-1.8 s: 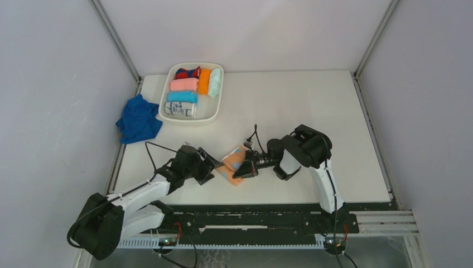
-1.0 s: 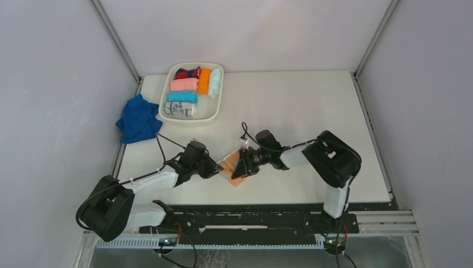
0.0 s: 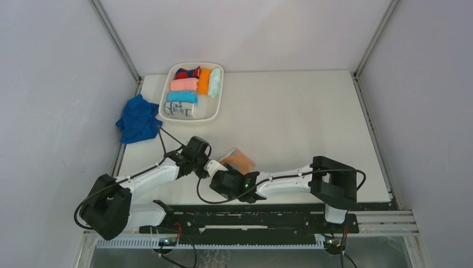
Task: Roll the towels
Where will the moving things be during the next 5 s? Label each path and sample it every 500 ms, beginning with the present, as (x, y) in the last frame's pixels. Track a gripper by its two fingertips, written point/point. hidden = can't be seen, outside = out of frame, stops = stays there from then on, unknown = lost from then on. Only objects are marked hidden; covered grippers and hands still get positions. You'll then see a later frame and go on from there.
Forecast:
robot's left gripper: (216, 172)/(217, 171) (216, 172)/(217, 172) (216, 173)/(217, 172) (206, 169)/(218, 158) (209, 174)/(220, 162) (218, 174)/(228, 164) (226, 170)/(231, 165) (217, 173)/(220, 170) (212, 176)/(214, 174) (211, 177)/(216, 173) (203, 174)/(215, 162)
robot's right gripper: (226, 188)/(233, 177) (221, 189)/(228, 178) (227, 186)/(229, 182) (231, 179)/(232, 177) (235, 179)/(236, 178) (239, 177)/(240, 177) (240, 176)/(241, 177) (228, 181)/(236, 173) (222, 192)/(229, 179) (226, 190)/(229, 184) (231, 180)/(233, 178)

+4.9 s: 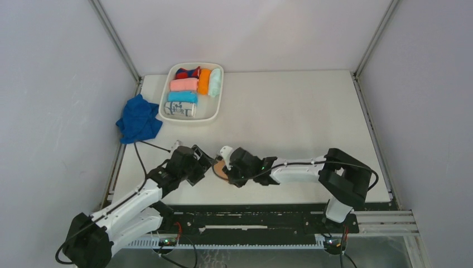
robot's left gripper: (204, 174)/(216, 162) (211, 173)/(222, 161) (220, 172)/(227, 163) (224, 170)/(229, 165) (224, 171)/(229, 166) (223, 172)/(229, 167) (217, 170)/(229, 159) (222, 171)/(233, 160) (229, 174)/(237, 164) (234, 174)/(241, 166) (236, 173)/(240, 167)
robot's right gripper: (231, 181)/(233, 178) (232, 179)/(234, 178) (236, 178)/(238, 178) (236, 180)/(244, 176) (230, 180)/(241, 169) (236, 184)/(241, 178) (242, 178)/(245, 176) (242, 177)/(243, 177) stops

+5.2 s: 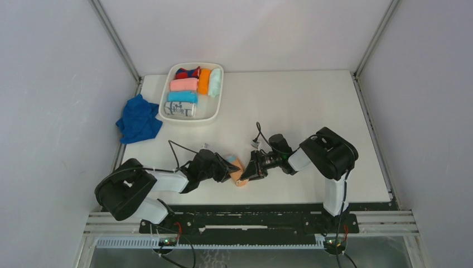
orange patterned towel: (236, 170) (225, 151) (209, 110) (205, 95) (209, 105) stops
robot's left gripper: (236, 172)/(239, 169) (225, 158)/(228, 155) (201, 105)/(205, 103) (209, 94)/(212, 92) (210, 109)/(213, 107) (211, 112)/(215, 110) (211, 113)/(219, 110) (208, 110)/(219, 106) (206, 106)/(217, 101) (207, 111)/(218, 107) (207, 111)/(213, 109)
robot's right gripper: (240, 179)/(242, 180) (251, 164)/(257, 163) (265, 158)/(275, 155) (268, 156)/(278, 153) (268, 157)/(279, 153) (267, 159)/(277, 155) stops

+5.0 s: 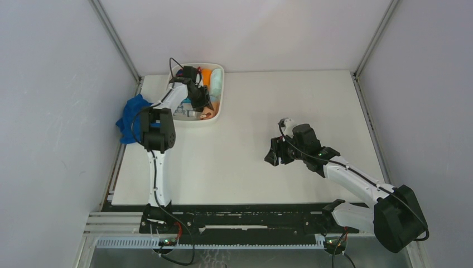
dark blue towel: (138, 121) (138, 121) (138, 121) (139, 121) (140, 121) (141, 120) (144, 129) (173, 148) (215, 164) (225, 164) (226, 162)
robot's left gripper: (206, 111)/(212, 109) (198, 112)/(208, 109) (194, 110)/(207, 106) (187, 107)/(201, 102) (133, 125)/(146, 112) (140, 137)/(151, 125) (149, 134)/(149, 134) (178, 165)/(178, 165) (229, 164)/(237, 160) (217, 164)/(231, 163) (226, 168)/(237, 173)
robot's right gripper: (265, 159)/(276, 155) (265, 159)/(276, 155) (265, 158)/(276, 154) (266, 157)/(276, 152) (270, 152)/(281, 147) (273, 150)/(285, 146) (275, 149)/(287, 145) (274, 149)/(286, 144) (275, 149)/(287, 145) (270, 159)/(282, 154) (271, 160)/(283, 157)

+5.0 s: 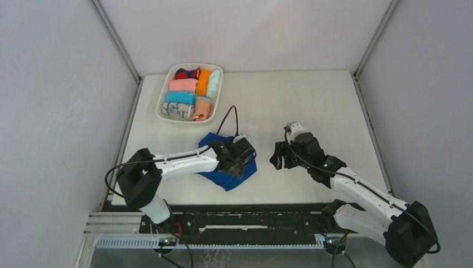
dark blue towel: (226, 162) (225, 163) (224, 159) (224, 155) (225, 151) (227, 147) (229, 142) (233, 133) (240, 139) (247, 155) (246, 154)
robot's left gripper: (227, 168)/(238, 172) (224, 161)/(224, 161) (193, 143)/(193, 143) (161, 142)/(161, 142) (177, 150)/(177, 150) (177, 155)/(177, 155) (174, 154)/(174, 154) (159, 143)/(159, 143) (167, 151)/(167, 151) (180, 159)/(180, 159) (176, 156)/(176, 156)
robot's right gripper: (271, 160)/(283, 156) (263, 166)/(274, 162) (247, 164)/(255, 161) (266, 139)/(266, 139) (278, 121)/(295, 119) (277, 137)/(291, 136) (274, 130)/(281, 131) (293, 113)/(293, 113) (317, 108)/(317, 108) (295, 124)/(299, 124) (297, 128)/(302, 129)

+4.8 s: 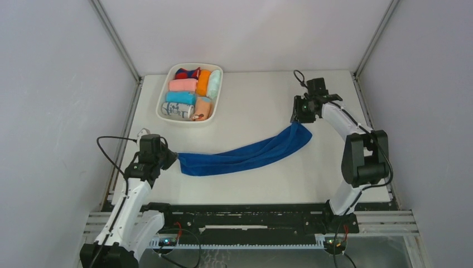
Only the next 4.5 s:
robot's left gripper: (176, 155)/(176, 155) (178, 154)/(178, 154) (178, 154)/(178, 154) (178, 154)/(178, 154) (177, 153)/(177, 153) (177, 152)/(179, 150) (171, 167)/(179, 156) (185, 164)/(195, 156) (190, 176)/(195, 172) (183, 168)/(193, 161)
robot's right gripper: (293, 121)/(300, 122) (298, 136)/(302, 138) (298, 138)/(302, 140) (296, 141)/(300, 142) (300, 137)/(301, 137) (308, 125)/(308, 125) (307, 125)/(307, 125) (308, 126)/(309, 126) (319, 122)/(319, 122) (318, 122)/(318, 122)

